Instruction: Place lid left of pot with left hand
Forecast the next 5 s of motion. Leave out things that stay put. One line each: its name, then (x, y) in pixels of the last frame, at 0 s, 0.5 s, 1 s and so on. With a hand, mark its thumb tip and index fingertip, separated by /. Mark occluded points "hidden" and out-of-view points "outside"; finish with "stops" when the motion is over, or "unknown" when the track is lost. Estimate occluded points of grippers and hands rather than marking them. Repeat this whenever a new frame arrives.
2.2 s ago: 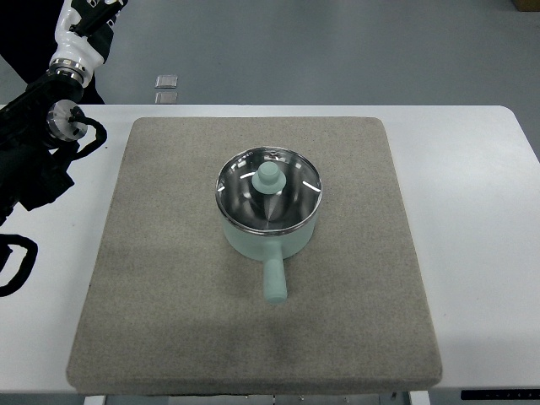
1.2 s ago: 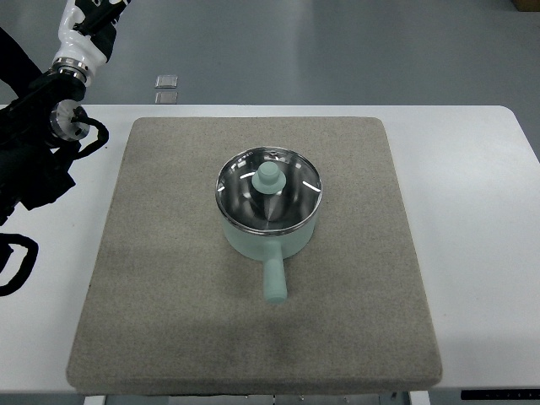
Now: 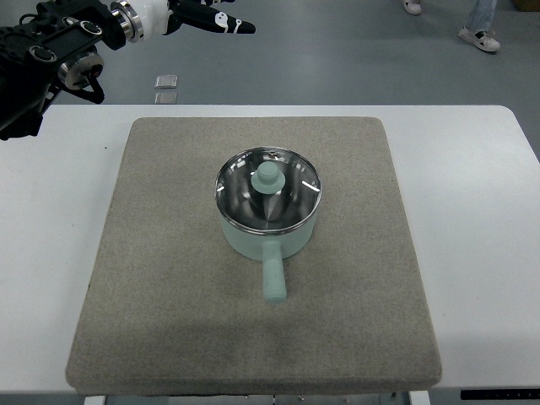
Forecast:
white and black robot hand: (255, 30)/(260, 0) (236, 77)/(270, 11) (255, 109)/(303, 50) (256, 130)/(315, 86) (258, 151)/(328, 122) (251, 166)/(328, 149) (232, 174)/(314, 164) (226, 182)/(306, 174) (226, 183)/(305, 174) (226, 183)/(304, 173) (234, 183)/(303, 174)

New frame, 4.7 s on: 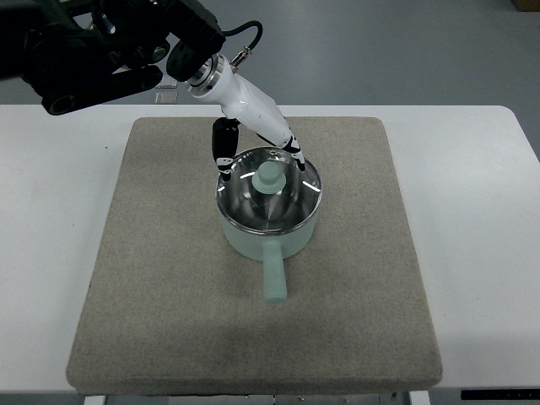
glass lid with mint green knob: (269, 190) (269, 190) (269, 190) (269, 190) (269, 190) (269, 190) (269, 191) (270, 191) (272, 191) (276, 185) (279, 175)
white and black robot hand: (226, 181)/(303, 170) (239, 184)/(304, 177) (251, 177)/(291, 176) (248, 180)/(300, 176) (249, 181)/(301, 177) (253, 181)/(295, 179) (256, 181)/(290, 181) (259, 181)/(288, 181) (262, 181)/(290, 181) (270, 173)/(293, 174) (273, 162)/(297, 163)

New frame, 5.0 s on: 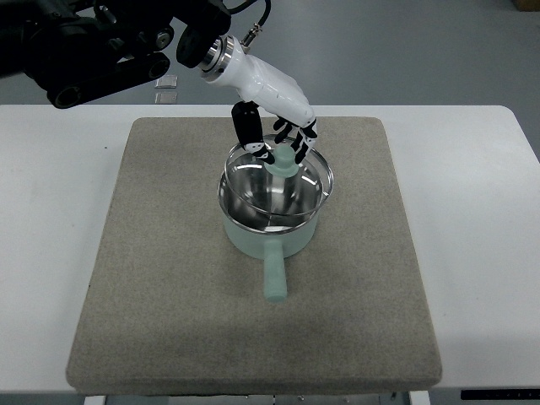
glass lid with mint green knob: (279, 175) (232, 144) (184, 113) (161, 133) (152, 153) (154, 165) (167, 170) (172, 172) (173, 176) stops
white and black robot hand: (273, 162)/(297, 163) (225, 132)/(248, 129) (176, 102)/(199, 96) (152, 123)/(174, 115) (144, 145)/(164, 136) (145, 158)/(164, 149) (157, 165)/(175, 156) (163, 167)/(181, 157) (160, 161)/(198, 128) (158, 99)/(191, 66) outside

